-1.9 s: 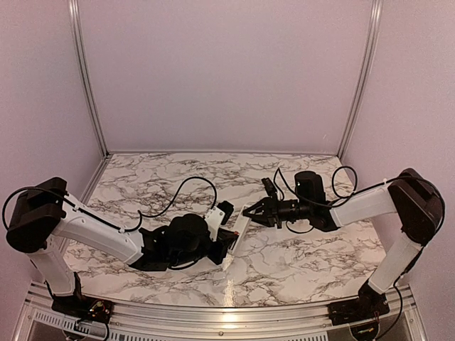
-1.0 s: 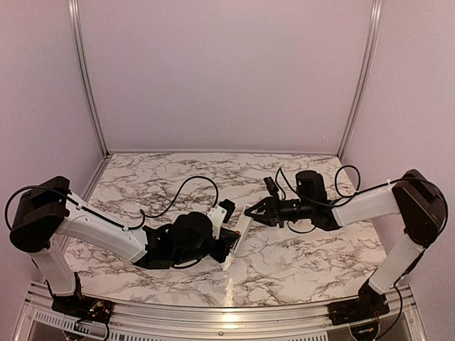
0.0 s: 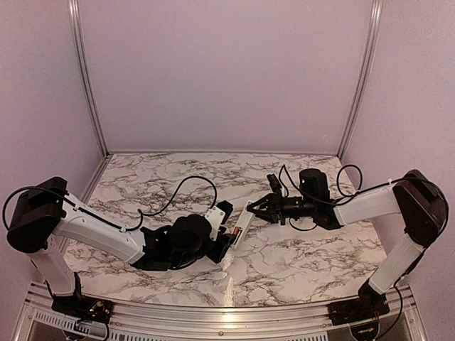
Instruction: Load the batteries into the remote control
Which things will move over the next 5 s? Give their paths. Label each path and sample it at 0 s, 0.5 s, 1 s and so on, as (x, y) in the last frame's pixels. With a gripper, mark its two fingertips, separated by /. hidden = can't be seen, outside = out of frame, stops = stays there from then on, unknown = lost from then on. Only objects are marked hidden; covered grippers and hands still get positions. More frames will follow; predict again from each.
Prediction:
white remote control: (242, 225) (242, 228) (239, 239) (236, 250) (235, 254) (235, 254) (235, 254) (235, 254) (236, 255) (238, 255) (241, 254)
orange and black battery: (235, 234) (235, 238) (234, 249) (232, 261) (232, 265) (232, 265) (232, 265) (232, 266) (233, 267) (235, 267) (238, 266)
robot's left gripper: (225, 230)/(234, 237) (216, 226)/(232, 242) (215, 235)/(223, 253) (217, 250)/(220, 262) (229, 256)/(230, 264) (232, 255)/(233, 262) (234, 256)/(235, 261) (236, 258)/(236, 261) (237, 262)/(237, 264) (239, 262)/(239, 264) (242, 262)/(242, 264)
robot's right gripper: (248, 208)/(250, 211) (248, 211)/(249, 214) (240, 222)/(242, 224) (236, 236)/(238, 237) (235, 237)/(236, 238) (235, 237)/(236, 238) (235, 237)/(236, 238) (235, 237)/(236, 238) (235, 238)/(237, 239) (237, 238)/(239, 239) (241, 237)/(243, 238)

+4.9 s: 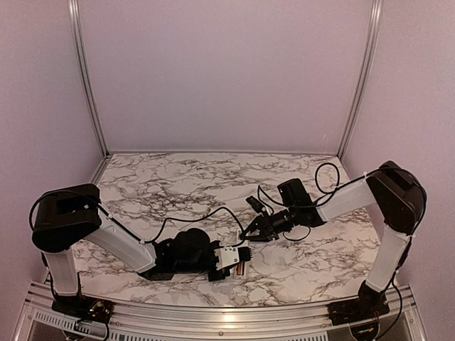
white remote control: (241, 254) (242, 254) (241, 248) (240, 233) (237, 227) (237, 226) (237, 225) (237, 225) (237, 224) (237, 222) (237, 220)
orange and black battery: (238, 266) (240, 266) (238, 261) (235, 246) (232, 242) (232, 241) (232, 241) (232, 240) (232, 239) stops
robot's left gripper: (242, 262)/(242, 264) (241, 262)/(242, 266) (218, 240)/(223, 256) (201, 216)/(219, 241) (217, 236)/(227, 247) (227, 234)/(234, 242) (229, 235)/(233, 238) (228, 239)/(234, 245) (229, 239)/(236, 247) (232, 236)/(235, 239) (233, 233)/(236, 236)
robot's right gripper: (241, 237)/(243, 238) (243, 236)/(244, 237) (242, 231)/(243, 232) (242, 214)/(243, 215) (239, 210)/(240, 209) (239, 209)/(239, 209) stops

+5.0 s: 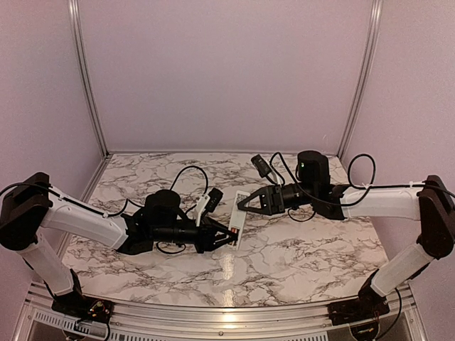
white remote control: (237, 220) (237, 220) (248, 219) (254, 217) (254, 219) (253, 220) (252, 230) (239, 232) (236, 231) (234, 230) (232, 229)
orange and black battery: (232, 236) (232, 237) (242, 234) (248, 231) (248, 233) (247, 234) (247, 242) (232, 244) (230, 242) (227, 241) (225, 240)
orange and black battery: hidden hidden (208, 212) hidden hidden hidden hidden (213, 217) (218, 224) (223, 231) (228, 236)
robot's left gripper: (233, 233)/(236, 236) (232, 235)/(235, 237) (204, 197)/(217, 204) (200, 208)/(209, 213) (204, 212)/(211, 216) (203, 212)/(207, 214) (198, 217)/(200, 218) (209, 221)/(211, 222) (220, 233)/(222, 233) (222, 243)/(225, 244) (223, 243)/(225, 244)
robot's right gripper: (238, 207)/(238, 206) (237, 207)/(237, 206) (250, 204)/(250, 204) (257, 202)/(258, 203) (257, 205)/(257, 206) (257, 205)/(257, 206) (257, 215)/(257, 217) (243, 218)/(244, 220) (239, 214)/(240, 217) stops

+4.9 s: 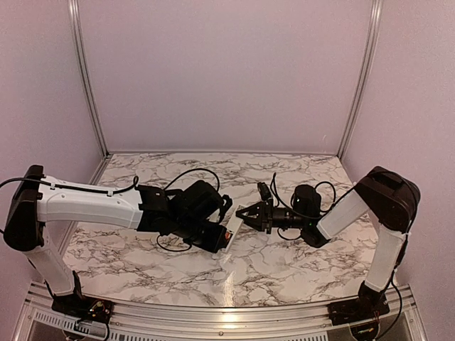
orange and black battery: (225, 239) (225, 240) (225, 241) (225, 243) (225, 246) (224, 249) stops
orange and black battery: (227, 236) (228, 237) (229, 238) (228, 242) (228, 247) (228, 250) stops
robot's left gripper: (222, 243)/(225, 244) (224, 242)/(227, 243) (222, 241)/(228, 244) (200, 215)/(211, 225) (211, 241)/(213, 255) (222, 257)/(221, 268) (225, 258)/(224, 266) (227, 259)/(226, 265) (226, 259)/(226, 263) (226, 258)/(226, 261) (230, 253)/(230, 255)
robot's right gripper: (237, 214)/(237, 216) (237, 215)/(237, 218) (236, 216)/(237, 218) (236, 215)/(236, 218) (234, 219)/(234, 222) (230, 220)/(231, 222) stops

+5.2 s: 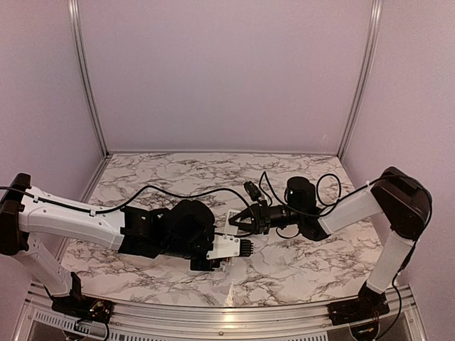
white remote control: (229, 236) (231, 230) (234, 219) (236, 220) (237, 219) (241, 216) (248, 215) (248, 218) (247, 218) stops
orange and black battery: (224, 251) (225, 244) (228, 235) (230, 235) (231, 234) (235, 232) (242, 230) (243, 232) stops
orange and black battery: (227, 251) (230, 245) (232, 235) (234, 236) (235, 235) (239, 232) (246, 230) (246, 232) stops
robot's left gripper: (230, 251)/(230, 254) (206, 193)/(222, 232) (206, 208)/(223, 225) (225, 229)/(234, 237) (229, 230)/(234, 233) (219, 220)/(232, 227) (176, 206)/(192, 212) (165, 215)/(179, 224) (175, 222)/(185, 230) (184, 222)/(188, 225) (187, 224)/(191, 227)
robot's right gripper: (230, 222)/(230, 224) (233, 214)/(233, 216) (237, 203)/(237, 204) (238, 204)/(238, 205) (238, 203)/(239, 204) (243, 199)/(243, 200) (253, 201)/(254, 202) (252, 203)/(253, 204) stops

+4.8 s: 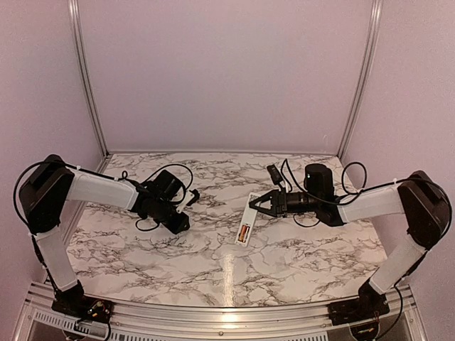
white remote control: (247, 220) (245, 222) (241, 222) (237, 222) (235, 222) (237, 222) (239, 222) stops
orange and black battery: (242, 233) (238, 235) (234, 233) (230, 232) (227, 232) (229, 232) hidden hidden hidden hidden hidden
orange and black battery: (245, 234) (241, 235) (237, 234) (233, 233) (230, 232) (232, 233) hidden hidden hidden hidden hidden
white battery cover: (182, 233) (194, 235) (206, 236) (217, 238) (225, 237) (226, 238) (231, 233) stops
robot's left gripper: (184, 224)/(188, 228) (195, 229)/(200, 232) (211, 227)/(216, 231) (222, 229)/(227, 233) (227, 228)/(232, 232) (227, 229)/(232, 233) (226, 231)/(231, 235) (226, 230)/(232, 234) (228, 231)/(233, 235) stops
robot's right gripper: (251, 204)/(252, 206) (249, 210)/(251, 212) (246, 209)/(247, 211) (242, 208)/(244, 211) (242, 206)/(243, 209) (244, 207)/(245, 210) (246, 207)/(247, 209) stops

